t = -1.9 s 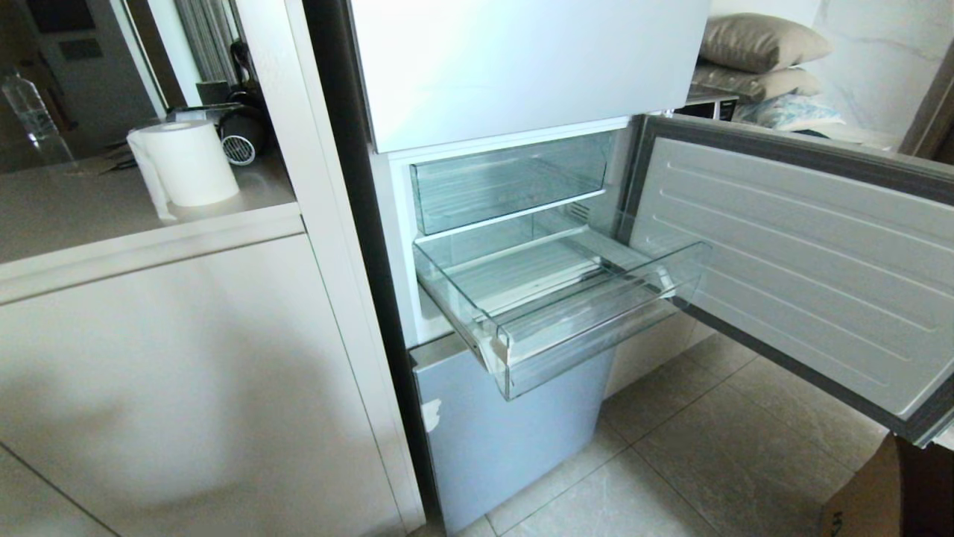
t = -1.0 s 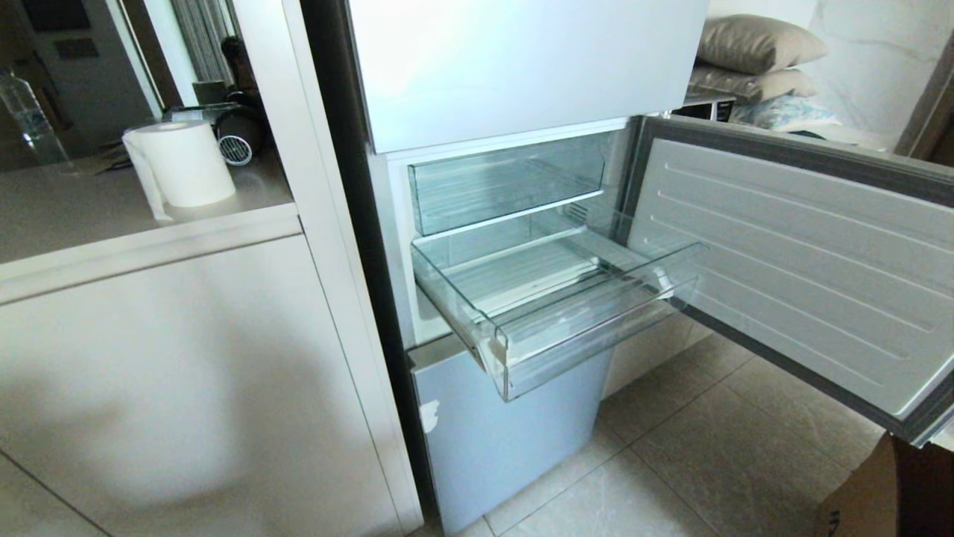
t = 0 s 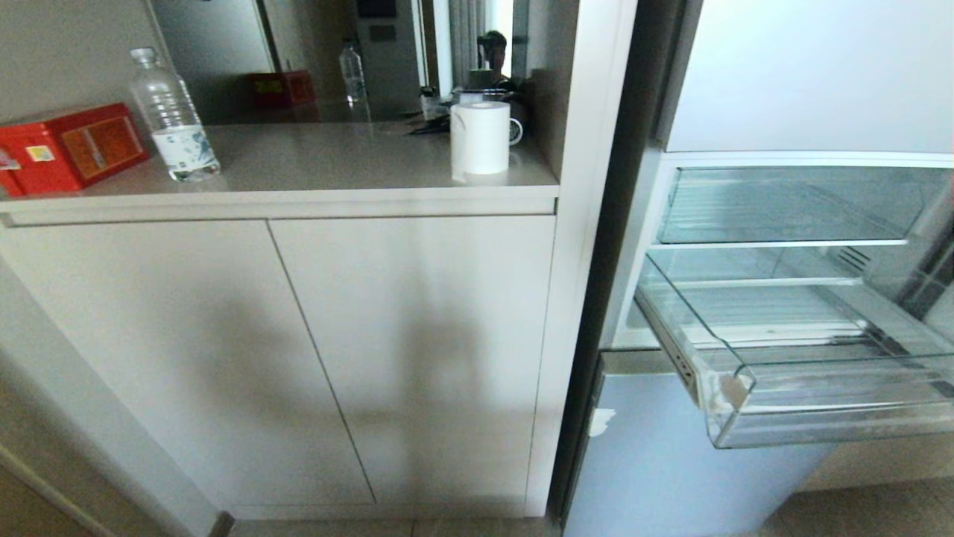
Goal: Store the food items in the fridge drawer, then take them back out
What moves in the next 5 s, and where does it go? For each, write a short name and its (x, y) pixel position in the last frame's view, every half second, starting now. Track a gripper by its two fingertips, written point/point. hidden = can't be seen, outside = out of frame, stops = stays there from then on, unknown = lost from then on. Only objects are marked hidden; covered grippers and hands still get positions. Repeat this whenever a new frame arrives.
red apple: hidden (938, 347) (875, 313) (812, 307) (768, 323) (721, 312) (714, 312) (714, 312) (628, 294) (506, 285) (422, 291)
clear plastic fridge drawer: (812, 343) (833, 352) (833, 352) (833, 352) (833, 352) (833, 352) (833, 352) (833, 352) (753, 324) (599, 301) (504, 294)
silver fridge door: (939, 276) (948, 303) (948, 303) hidden hidden hidden (948, 303) (948, 303) (909, 276) (839, 275) (753, 254)
robot's right gripper: outside (919, 299)/outside (816, 282)/(872, 290) (765, 274)/(813, 280) (744, 285)/(800, 293) (792, 263)/(842, 271) (951, 302)/(953, 302) outside outside outside outside

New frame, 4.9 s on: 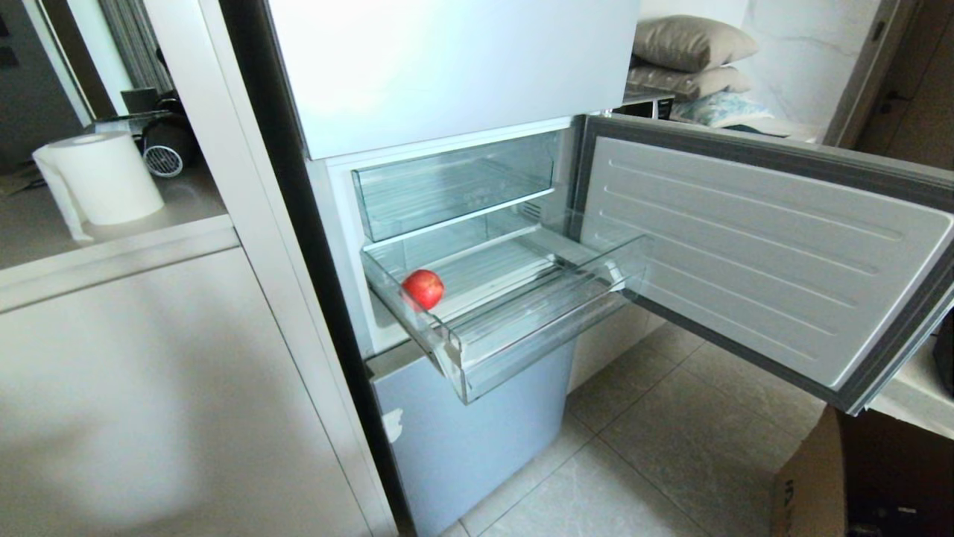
robot's right gripper: outside outside outside outside outside outside outside outside outside (666, 157)/outside outside

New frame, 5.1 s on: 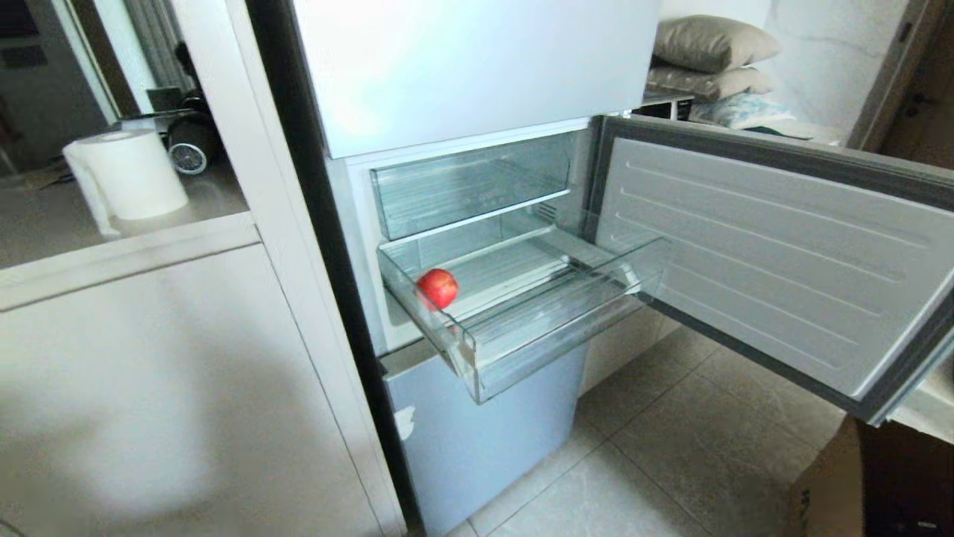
red apple: (435, 289) (553, 288) (651, 300) (657, 301) (657, 301) (657, 301) (657, 301) (657, 301) (657, 301) (657, 301) (637, 274)
small orange pumpkin: hidden hidden hidden (909, 300) (796, 274) (776, 301) (757, 321) (741, 324) (746, 324) (751, 324) (704, 283)
clear plastic fridge drawer: (519, 295) (657, 309) (779, 332) (786, 336) (786, 336) (786, 336) (786, 336) (786, 336) (786, 336) (786, 336) (749, 298)
silver fridge door: (771, 258) (871, 277) (914, 282) stops
robot's right gripper: outside outside outside (859, 258)/(911, 261) (748, 242)/(796, 244) (720, 265)/(769, 268) (722, 257)/(780, 260) (828, 252)/(860, 255) (889, 416)/(891, 416) (831, 399)/(833, 399) (715, 329)/(717, 330)

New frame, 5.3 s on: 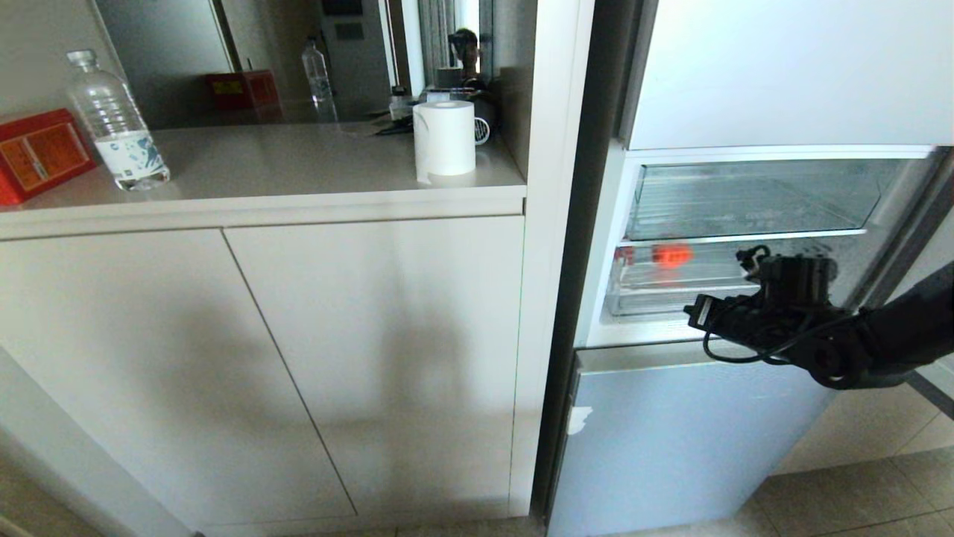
red apple: (622, 255) (616, 258) (616, 258) (615, 258) (586, 254) (489, 243) (408, 243) (376, 243) stops
small orange pumpkin: (671, 254) (668, 248) (665, 248) (665, 248) (637, 245) (540, 236) (462, 237) (431, 237) stops
clear plastic fridge drawer: (723, 272) (717, 270) (717, 270) (716, 270) (684, 265) (577, 250) (494, 249) (461, 249) stops
silver fridge door: (918, 285) (918, 285) (918, 285) (918, 285) (907, 283) (864, 273) (788, 259) (757, 254) stops
robot's right gripper: (676, 290)/(677, 290) (750, 325)/(751, 325) outside outside outside outside outside outside outside outside outside

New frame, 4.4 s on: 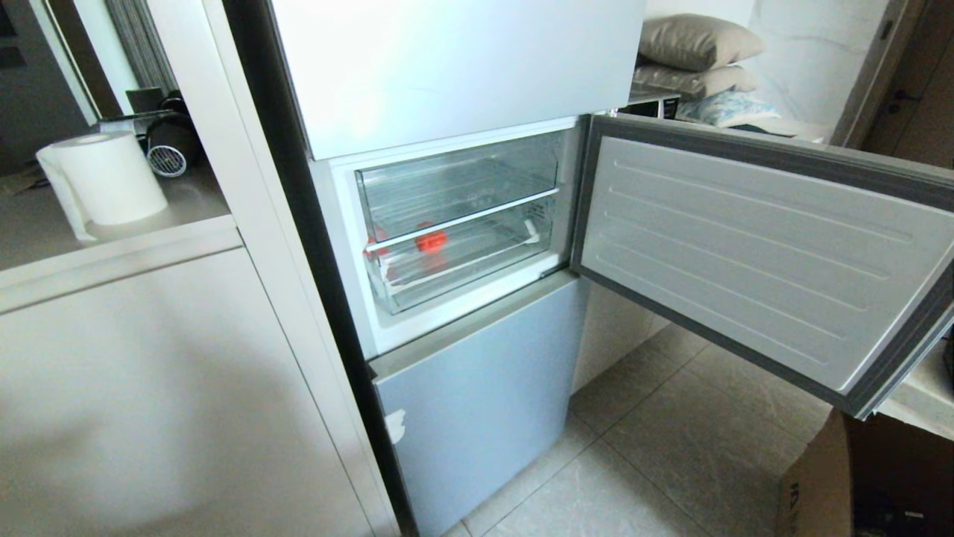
silver fridge door: (757, 254) (757, 254) (759, 258) (754, 268) (727, 283) (631, 295) (553, 288) (515, 272) (484, 252) (471, 240) (471, 240)
robot's right gripper: outside outside outside outside (913, 270)/(912, 271) (794, 247)/(793, 249) (632, 254)/(633, 254) (521, 249)/(522, 249) (460, 232)/(461, 232) (499, 258)/(500, 257) (724, 311)/(725, 310)

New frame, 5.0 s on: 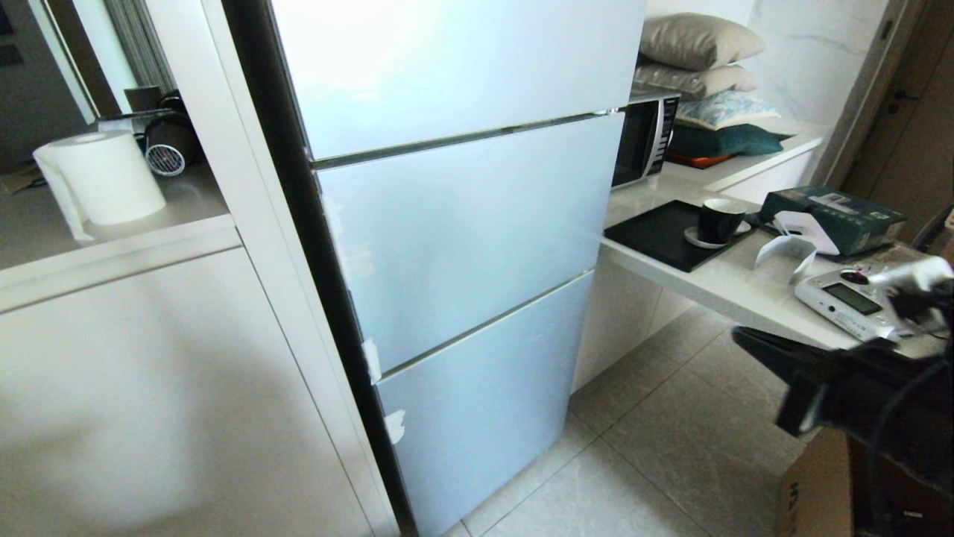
robot's left gripper: outside outside outside outside (27, 471)/(29, 471) (238, 318)/(239, 315) (262, 232)/(263, 230) (291, 216)/(292, 214) (311, 215)/(311, 212) (332, 219)/(333, 217) (347, 238)/(347, 236)
robot's right gripper: (724, 311)/(725, 310) (939, 505)/(941, 504) outside outside stops

